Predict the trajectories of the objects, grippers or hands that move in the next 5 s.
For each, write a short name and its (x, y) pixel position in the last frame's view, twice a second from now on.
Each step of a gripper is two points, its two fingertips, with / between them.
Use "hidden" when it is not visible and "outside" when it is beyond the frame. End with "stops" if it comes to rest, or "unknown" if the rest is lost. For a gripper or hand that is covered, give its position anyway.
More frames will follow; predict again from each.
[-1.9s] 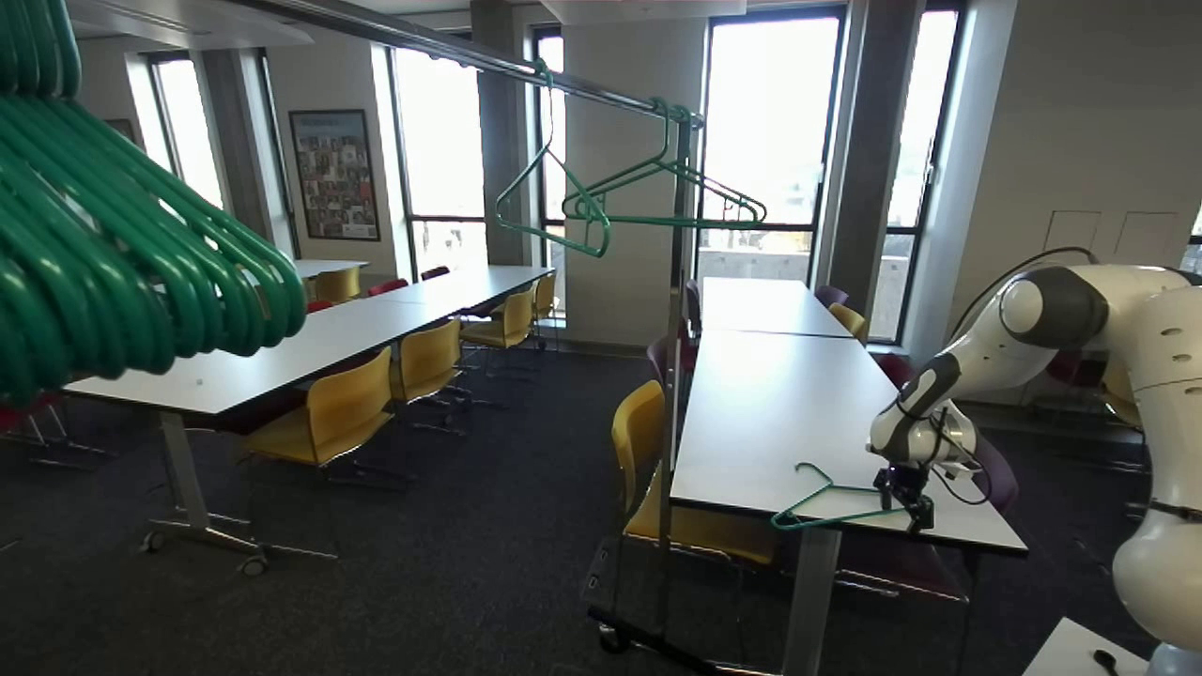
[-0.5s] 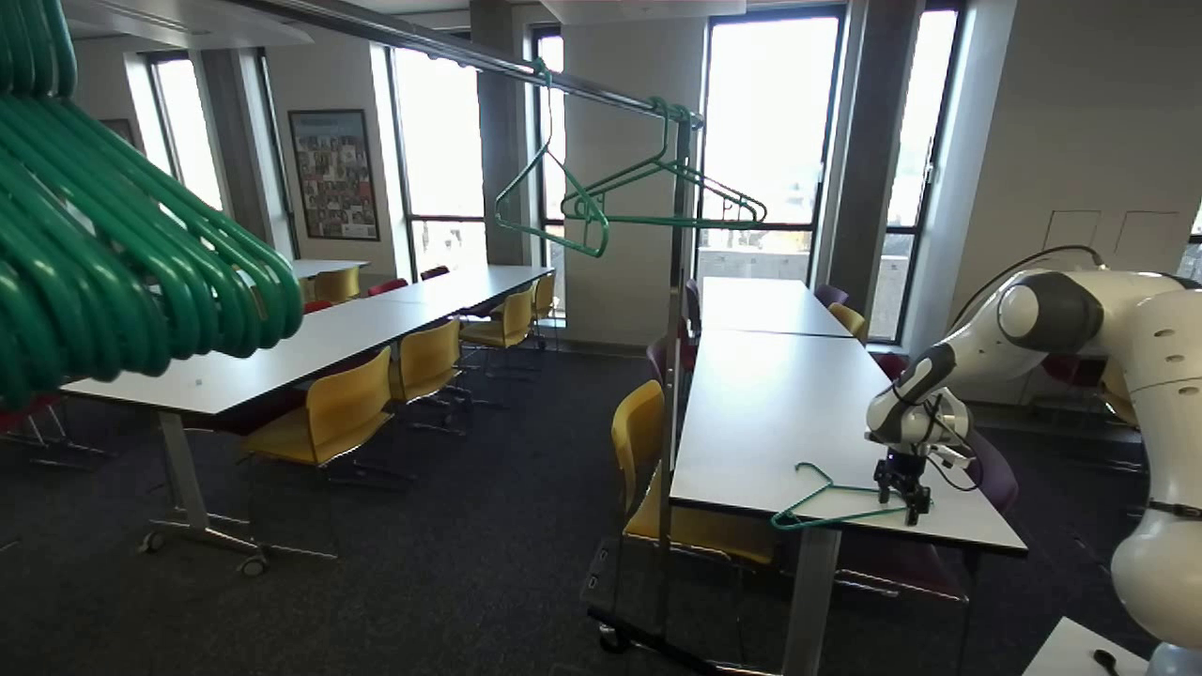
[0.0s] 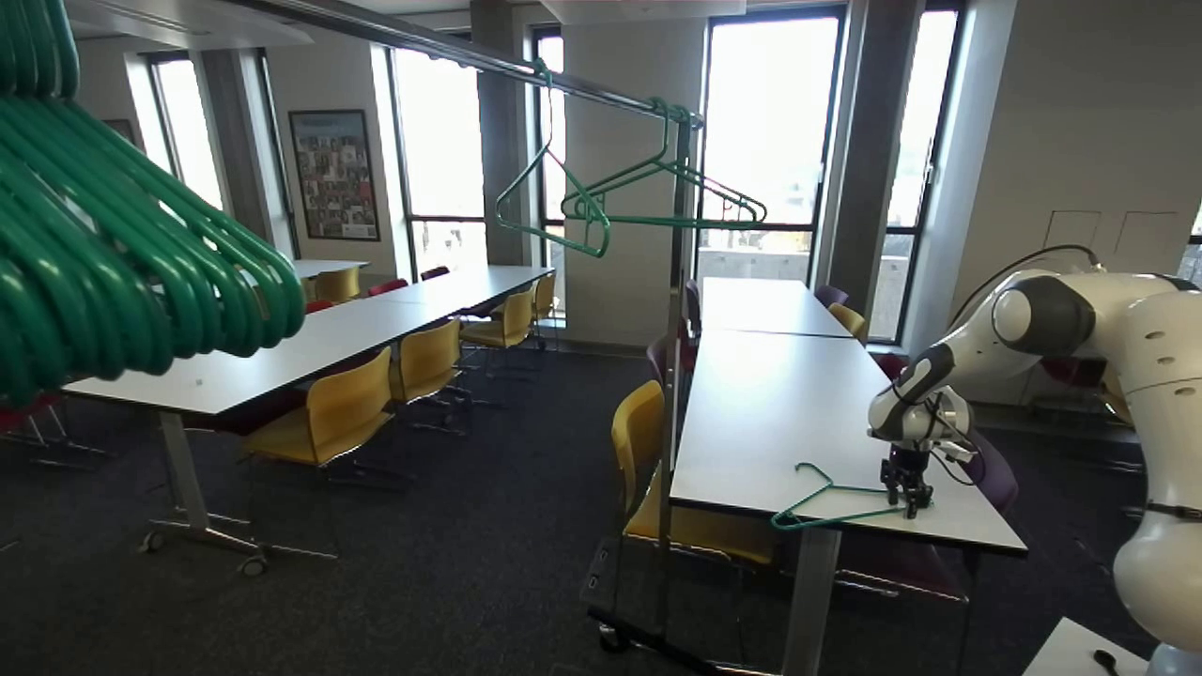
green plastic hanger: (838, 501) (845, 494) (845, 496) (842, 492) (828, 468) (817, 432) (817, 400) (801, 355) (789, 327) (788, 319) (793, 310)
gripper: (892, 503)/(910, 517) (905, 505)/(908, 508) (904, 505)/(907, 507) (902, 502)/(905, 504) (890, 480)/(893, 483) (876, 451)/(879, 455) (879, 425)/(881, 428) (876, 367)/(877, 371) (847, 360)/(847, 364) stops

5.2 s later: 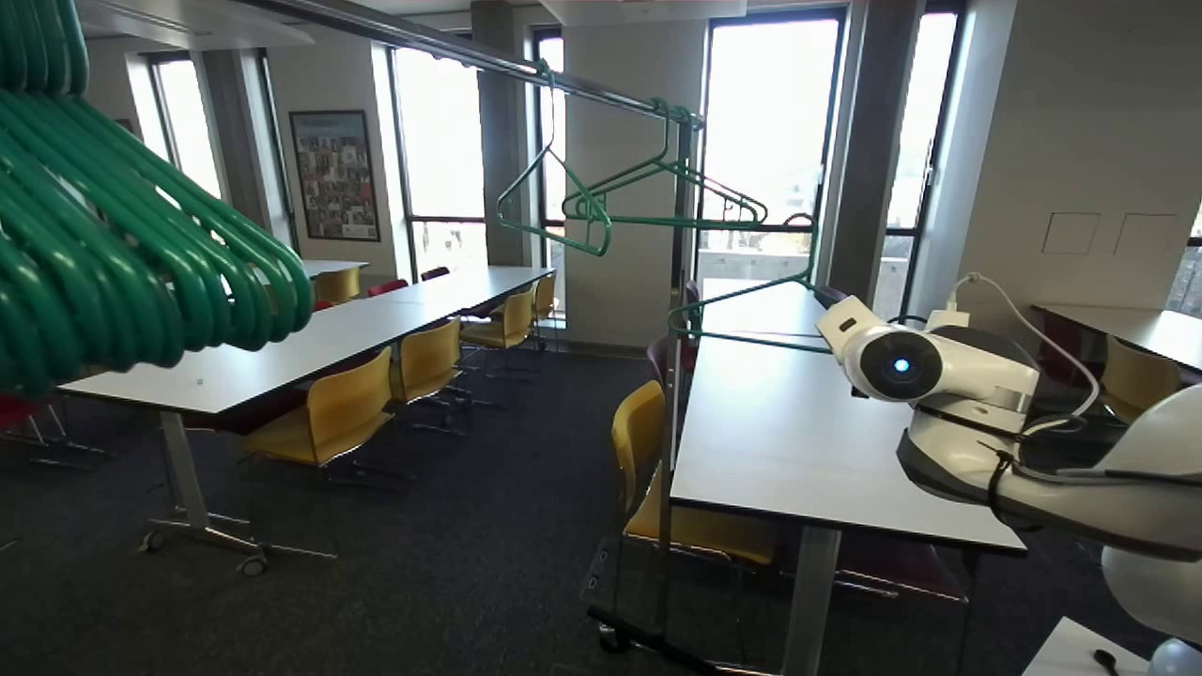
green plastic hanger: (796, 306) (793, 292) (790, 278) (779, 260) (740, 224) (702, 189) (677, 169) (666, 169) (658, 173) stops
gripper: (856, 352)/(855, 356) (852, 338)/(851, 343) (851, 341)/(851, 346) (843, 290)/(843, 295) (817, 200)/(817, 205) (788, 190)/(789, 195) (779, 167)/(780, 172) (757, 170)/(758, 176) (747, 179)/(749, 183) (748, 155)/(750, 160) (743, 168)/(746, 172)

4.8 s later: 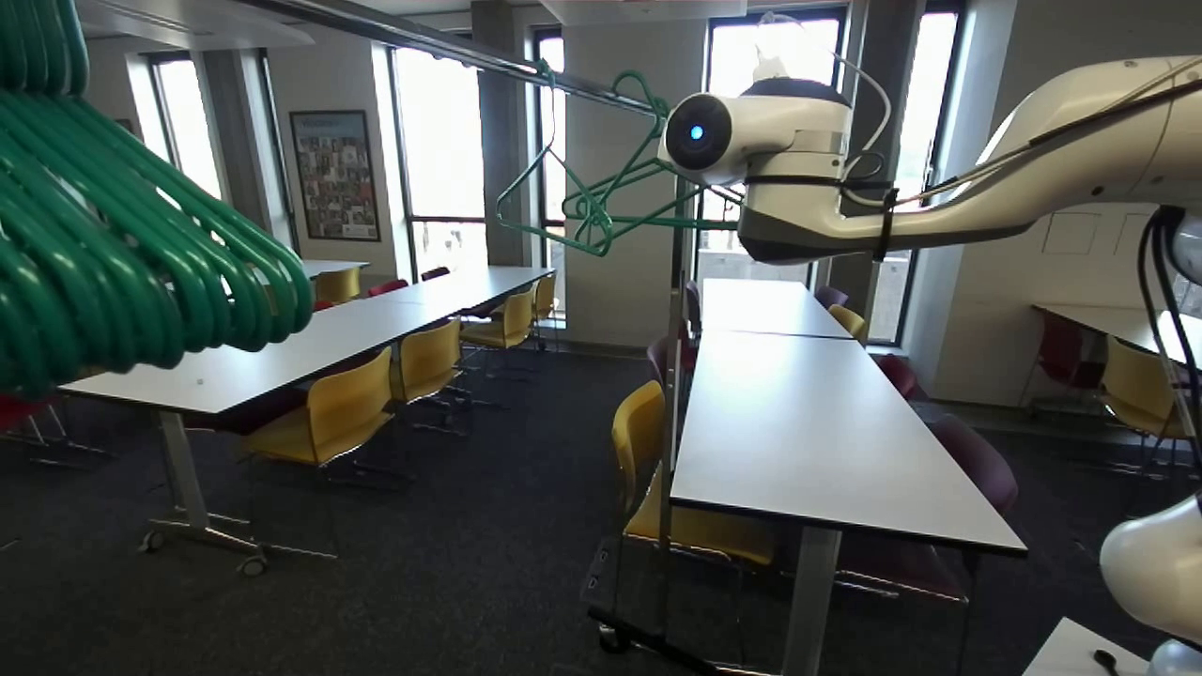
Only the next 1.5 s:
green plastic hanger: (654, 169) (647, 176) (641, 183) (635, 190)
gripper: (745, 160)/(747, 164) (735, 178)/(739, 188) (695, 196)/(704, 236) (674, 275)/(676, 319)

